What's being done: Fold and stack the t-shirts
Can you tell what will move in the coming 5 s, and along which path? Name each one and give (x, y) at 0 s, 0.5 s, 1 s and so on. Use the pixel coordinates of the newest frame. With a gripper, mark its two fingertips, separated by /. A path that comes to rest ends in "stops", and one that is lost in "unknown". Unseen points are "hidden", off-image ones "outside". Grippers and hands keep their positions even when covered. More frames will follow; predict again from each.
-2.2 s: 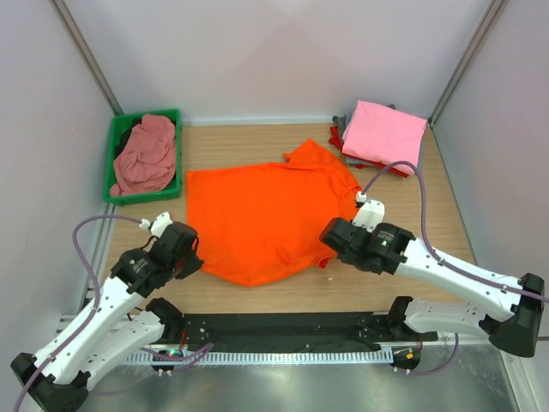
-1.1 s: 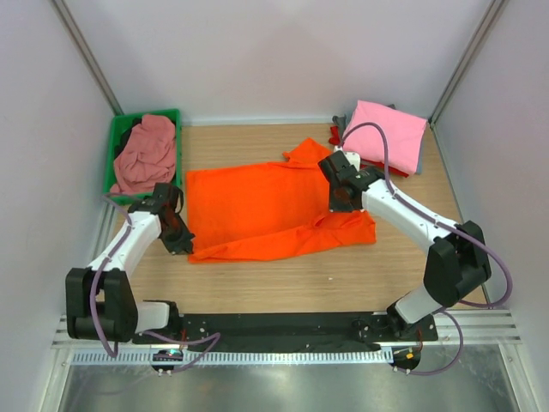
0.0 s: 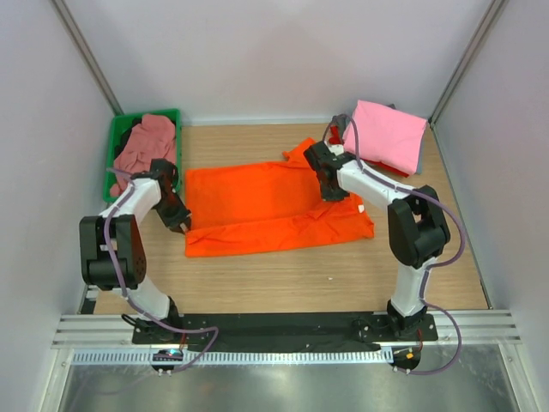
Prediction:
orange t-shirt: (274, 204) (276, 202) (276, 202) (277, 206) (277, 218) (277, 228) stops
robot's left gripper: (186, 232)/(190, 230) (167, 217)/(191, 202) (204, 236)/(225, 223) (209, 243)/(228, 231) (201, 262)/(223, 249) (190, 246)/(219, 233) (171, 235)/(204, 230) (172, 232)/(205, 227) (175, 233)/(207, 229) (176, 233)/(208, 229) (193, 197)/(219, 189)
robot's right gripper: (338, 199)/(338, 199) (327, 174)/(350, 172) (328, 220)/(349, 222) (327, 228)/(345, 231) (320, 270)/(338, 275) (323, 255)/(349, 261) (319, 168)/(340, 172) (322, 166)/(336, 167) (324, 164)/(333, 165) (329, 167)/(329, 167) (347, 178)/(348, 179)

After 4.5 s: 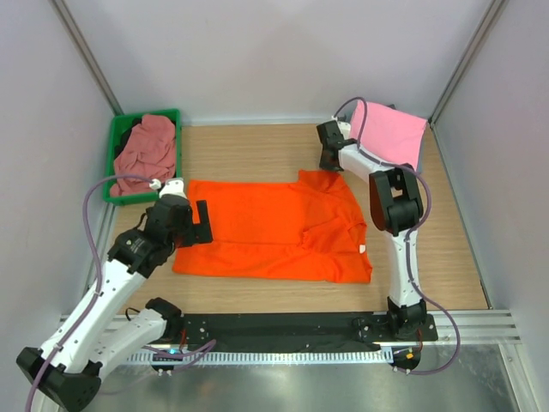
orange t-shirt: (277, 229) (278, 230) (279, 232) (279, 233) (279, 233) (277, 233) (276, 237) (277, 244) (279, 247) stops
robot's left gripper: (176, 233)/(208, 229) (195, 193)/(220, 185) (213, 180)/(231, 174) (206, 178)/(221, 172) (212, 177)/(215, 176) (205, 176)/(205, 176) (195, 186)/(195, 186) (193, 198)/(193, 198) (183, 221)/(194, 218) (177, 214)/(198, 206) (205, 209)/(208, 208)
robot's right gripper: (329, 169)/(330, 169) (348, 178)/(349, 178) (353, 193)/(354, 193) (354, 192)/(354, 192) (354, 194)/(354, 194) (354, 193)/(355, 193) (359, 199)/(360, 199) (361, 216)/(361, 216) (361, 234)/(370, 237) (358, 229)/(374, 235) (336, 211)/(339, 212)

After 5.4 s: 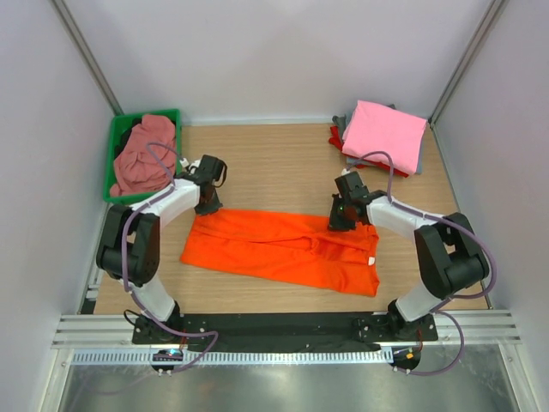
orange t-shirt: (282, 249) (282, 249) (281, 248) (277, 240) (287, 230) (288, 227) stops
robot's left gripper: (207, 213)/(209, 212) (208, 213)/(209, 213) (218, 216)/(218, 216) (226, 241)/(226, 241) (271, 298)/(277, 298) (265, 308)/(287, 312) (232, 289)/(255, 291) (231, 291)/(252, 287) (255, 294)/(273, 290) (262, 302)/(278, 300) (266, 306)/(268, 305)
robot's right gripper: (329, 228)/(330, 228) (321, 246)/(322, 246) (340, 249)/(346, 250) (324, 219)/(329, 220) (285, 170)/(291, 169) (278, 168)/(291, 166) (319, 166)/(344, 168) (343, 272)/(364, 279) (328, 284)/(346, 292) (317, 296)/(333, 302) (326, 302)/(328, 302)

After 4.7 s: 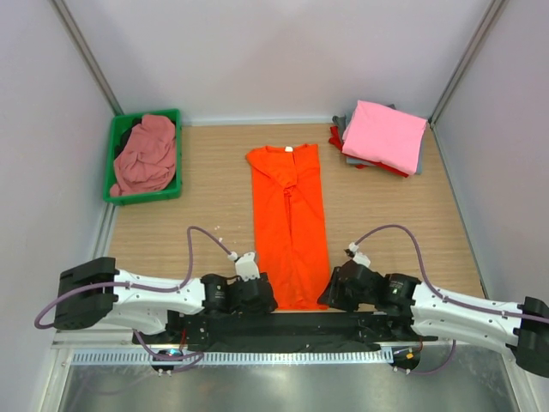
orange t-shirt: (290, 227) (291, 227) (289, 227) (287, 212) (286, 204) (286, 199) (286, 197) stops
robot's left gripper: (265, 305)/(276, 303) (265, 306)/(265, 306) (267, 300)/(267, 300) (246, 268)/(247, 268) (251, 236)/(252, 236) (255, 216)/(256, 216) (254, 209)/(254, 209) (254, 203)/(255, 203) (248, 155)/(273, 154) (244, 217)/(263, 215) (253, 228)/(271, 227)
robot's right gripper: (319, 301)/(328, 304) (328, 303)/(329, 303) (326, 292)/(327, 292) (321, 254)/(322, 254) (321, 228)/(322, 228) (322, 216)/(323, 216) (318, 202)/(318, 202) (316, 200)/(318, 200) (311, 167)/(333, 170) (301, 203)/(309, 204) (282, 207)/(289, 207)

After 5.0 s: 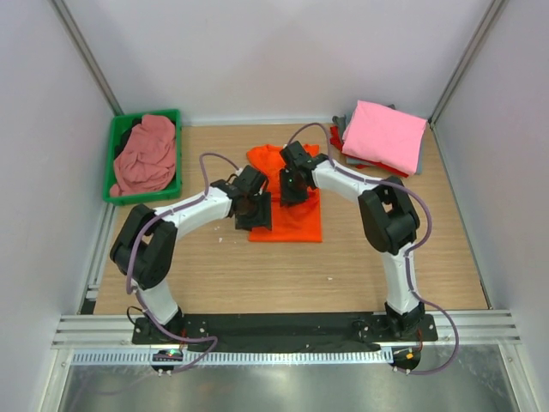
orange t-shirt: (285, 193) (286, 192) (286, 191) (286, 191) (286, 191) (286, 191) (286, 191) (286, 191) (286, 191) (282, 199) (275, 216)
robot's left gripper: (253, 229)/(270, 228) (253, 230)/(269, 229) (256, 229)/(266, 228) (254, 238)/(263, 238) (256, 246)/(264, 246) (230, 260)/(256, 258) (234, 253)/(254, 246) (248, 241)/(261, 235) (254, 240)/(256, 239) (248, 246)/(248, 246) (249, 264)/(249, 264)
robot's right gripper: (282, 205)/(289, 205) (295, 177)/(302, 177) (308, 221)/(314, 222) (314, 239)/(319, 239) (316, 248)/(321, 249) (315, 246)/(340, 249) (325, 242)/(343, 250) (316, 235)/(327, 241) (319, 239)/(320, 239) (324, 244)/(324, 244) (324, 257)/(328, 259)

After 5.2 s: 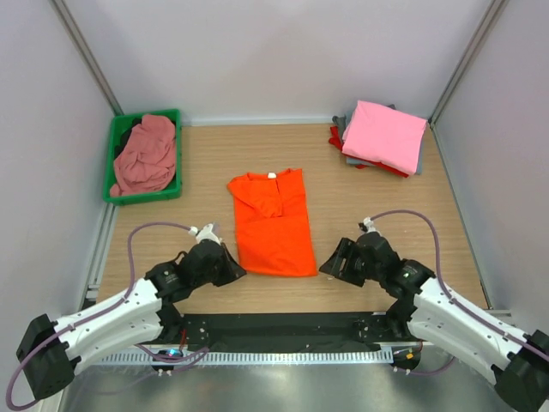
orange t-shirt: (272, 223) (270, 227) (270, 227) (271, 228) (272, 232) (271, 227) (270, 218) (272, 205) (272, 181) (274, 181) (280, 212)
robot's left gripper: (244, 271)/(244, 271) (236, 280)/(236, 280) (236, 282)/(236, 282) (235, 282)/(235, 282) (235, 285)/(235, 285) (236, 261)/(236, 261) (231, 227)/(231, 227) (233, 202)/(233, 202) (234, 179)/(234, 179) (235, 204)/(235, 204) (240, 196)/(240, 196)
robot's right gripper: (320, 269)/(335, 276) (308, 274)/(322, 281) (305, 278)/(312, 281) (310, 280)/(310, 280) (314, 283)/(314, 283) (309, 260)/(309, 260) (313, 220)/(313, 220) (311, 196)/(311, 196) (311, 168)/(311, 168) (318, 198)/(318, 198) (320, 194)/(321, 194)

